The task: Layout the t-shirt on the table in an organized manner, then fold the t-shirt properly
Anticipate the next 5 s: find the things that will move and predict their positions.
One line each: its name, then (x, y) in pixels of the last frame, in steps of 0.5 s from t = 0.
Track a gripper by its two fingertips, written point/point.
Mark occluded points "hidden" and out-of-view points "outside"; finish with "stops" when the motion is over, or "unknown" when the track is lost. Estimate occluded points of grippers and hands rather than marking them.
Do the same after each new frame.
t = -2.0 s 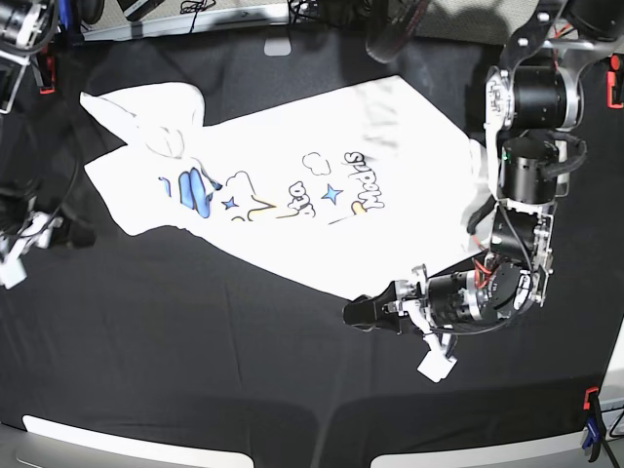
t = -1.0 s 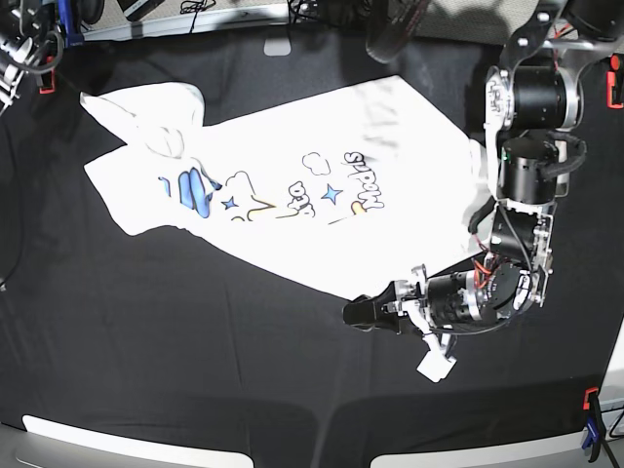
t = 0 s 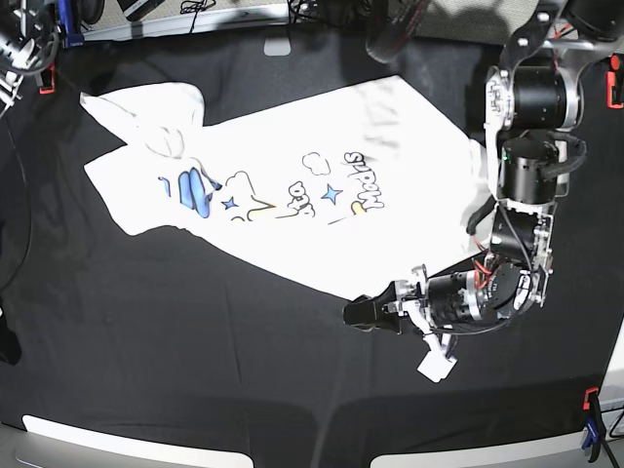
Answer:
robot's left gripper: (365, 309)/(354, 307) (365, 309)/(354, 307) (365, 309)/(354, 307) (365, 309)/(354, 307) (365, 309)/(354, 307) (365, 309)/(354, 307) (365, 309)/(354, 307) (405, 320)/(389, 316) (423, 275)/(407, 270) (396, 243)/(396, 243) (426, 323)/(425, 323)
robot's right gripper: (16, 363)/(4, 360) (10, 348)/(10, 348) (25, 315)/(1, 313) (93, 243)/(70, 243) (101, 192)/(77, 193) (146, 197)/(121, 198) (149, 195)/(148, 195) stops

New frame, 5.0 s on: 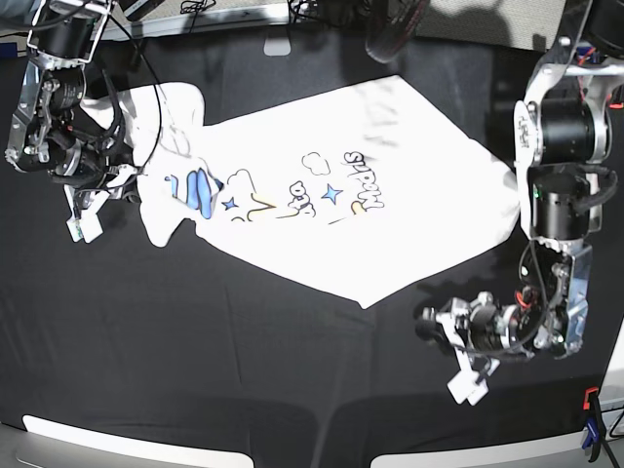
white printed t-shirt: (325, 185) (325, 185) (325, 185) (333, 194) (331, 196) (310, 181) (306, 178) stops
robot's left gripper: (426, 323)/(425, 323) (460, 274)/(444, 268) (445, 244)/(436, 244) (443, 260)/(442, 260) (442, 273)/(441, 272) (396, 181)/(395, 180) (379, 172)/(369, 157) (445, 272)/(425, 257) (447, 222)/(429, 216) (374, 212)/(359, 205) (325, 213)/(318, 206)

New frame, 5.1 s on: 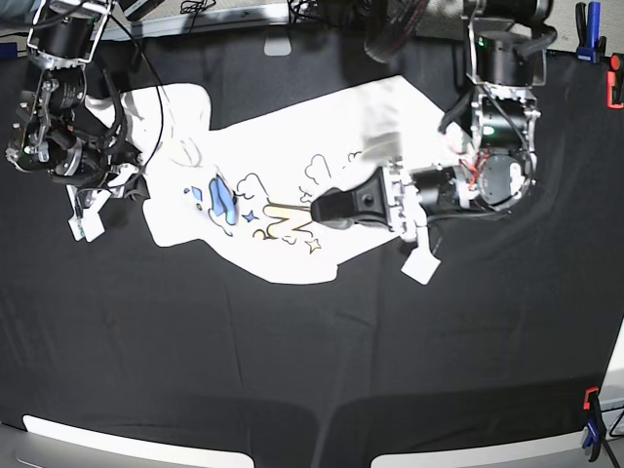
white printed t-shirt: (306, 175) (306, 175) (306, 176) (306, 177) (308, 183) (311, 207) (303, 230) (296, 226) (311, 243) (318, 248) (315, 263)
robot's left gripper: (330, 214)/(322, 208) (402, 235)/(386, 226) (369, 203)/(350, 194) (355, 207)/(353, 207) (396, 251)/(395, 251) (453, 320)/(452, 319) (464, 321)/(462, 320) (460, 329)/(459, 328) (484, 371)/(482, 371) (498, 365)/(497, 364) (512, 403)/(511, 403)
robot's right gripper: (152, 194)/(151, 194) (152, 194)/(151, 194) (152, 194)/(151, 194) (152, 194)/(151, 194) (152, 196)/(150, 196) (133, 277)/(132, 277) (81, 333)/(80, 333) (55, 329)/(54, 329) (79, 342)/(77, 342) (120, 385)/(119, 386) (123, 420)/(122, 420)

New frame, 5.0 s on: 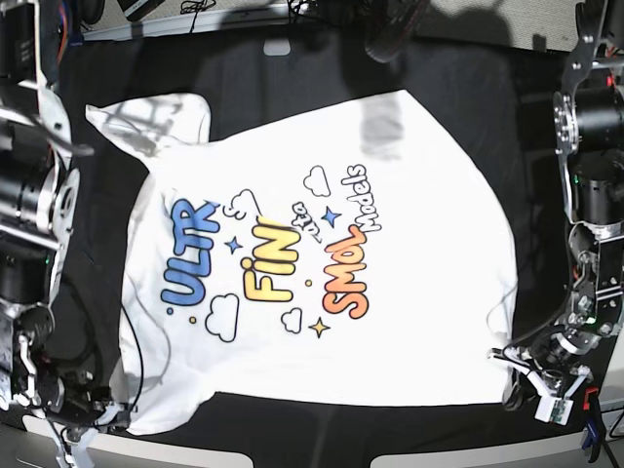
white printed t-shirt: (315, 263) (323, 270) (323, 275) (323, 281) (323, 283) (323, 278) (324, 265) stops
robot's left gripper: (512, 403)/(511, 403) (527, 387)/(526, 387) (528, 389)/(526, 388) (529, 403)/(527, 403) (529, 407)/(528, 407) (541, 409)/(518, 407) (519, 397)/(497, 392) (489, 342)/(475, 340) (473, 298)/(453, 284) (460, 207)/(440, 190) (450, 166)/(430, 148)
robot's right gripper: (123, 420)/(122, 420) (145, 440)/(144, 440) (144, 439)/(143, 439) (143, 446)/(142, 446) (143, 446)/(141, 447) (154, 448)/(131, 451) (157, 428)/(134, 431) (145, 373)/(127, 376) (161, 302)/(147, 316) (99, 293)/(74, 297) (142, 177)/(121, 190)

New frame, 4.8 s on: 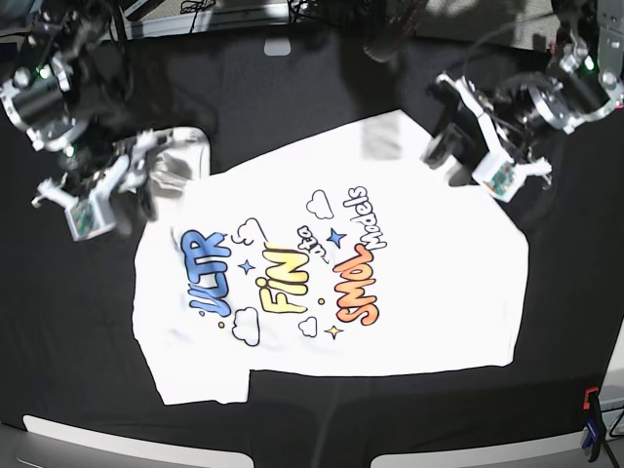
robot's left gripper: (453, 181)/(433, 163) (449, 164)/(429, 146) (449, 165)/(429, 146) (449, 165)/(429, 146) (450, 163)/(430, 145) (435, 141)/(416, 129) (453, 158)/(435, 159) (425, 233)/(408, 233) (421, 210)/(401, 207) (479, 155)/(462, 158) (459, 159)/(442, 163)
robot's right gripper: (153, 220)/(130, 230) (159, 137)/(141, 152) (119, 155)/(100, 165) (115, 161)/(97, 170) (108, 179)/(92, 186) (99, 185)/(99, 185) stops

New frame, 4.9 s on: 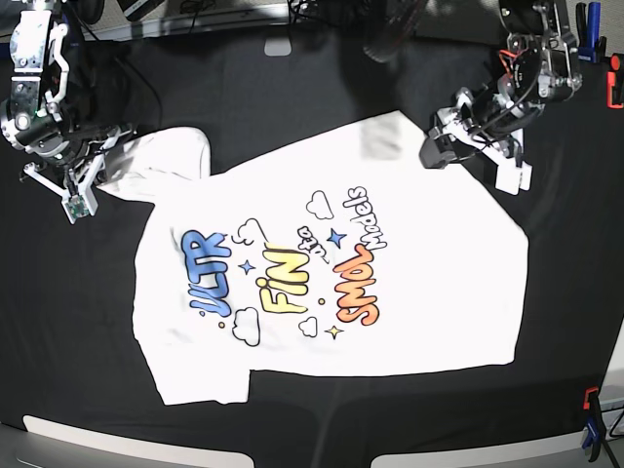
white printed t-shirt: (324, 265) (324, 265) (324, 265) (324, 265) (324, 265) (318, 272) (299, 284) (280, 293) (269, 298) stops
robot's left gripper: (448, 162)/(432, 166) (461, 166)/(446, 173) (445, 185)/(431, 188) (440, 169)/(425, 175) (432, 168)/(415, 171) (438, 182)/(437, 182) (414, 297)/(412, 297) (342, 298)/(341, 298) (349, 348)/(347, 347) (361, 355)/(344, 344) (392, 354)/(374, 343)

